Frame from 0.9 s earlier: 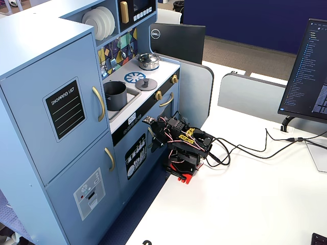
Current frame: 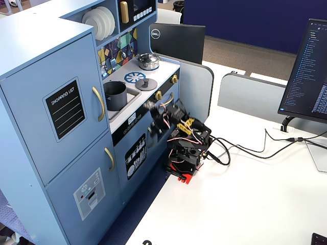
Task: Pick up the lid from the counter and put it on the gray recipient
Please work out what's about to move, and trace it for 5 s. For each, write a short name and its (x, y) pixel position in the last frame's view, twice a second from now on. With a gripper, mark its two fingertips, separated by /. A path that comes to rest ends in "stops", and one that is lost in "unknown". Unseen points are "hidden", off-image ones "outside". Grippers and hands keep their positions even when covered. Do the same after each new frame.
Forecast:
gray pot lid: (146, 84) (146, 84) (146, 84) (146, 84) (146, 84) (146, 84) (145, 82) (136, 75) (120, 79) (115, 86) (114, 87)
black robot gripper: (150, 136)/(151, 135) (147, 114)/(148, 112) (143, 92)/(145, 90) (139, 82)/(142, 81) (138, 81)/(143, 80) (139, 81)/(144, 80) (140, 79)/(143, 77) (131, 72)/(134, 70) (113, 77)/(116, 74) (106, 85)/(109, 83) (106, 86)/(108, 83)

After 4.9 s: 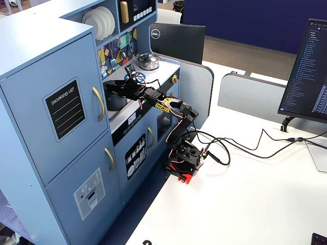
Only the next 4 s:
black robot gripper: (105, 86)/(107, 84) (108, 85)/(110, 82) (115, 91)/(116, 85) (121, 96)/(122, 89) (128, 102)/(128, 92) (151, 133)/(152, 131) (153, 151)/(155, 150) stops

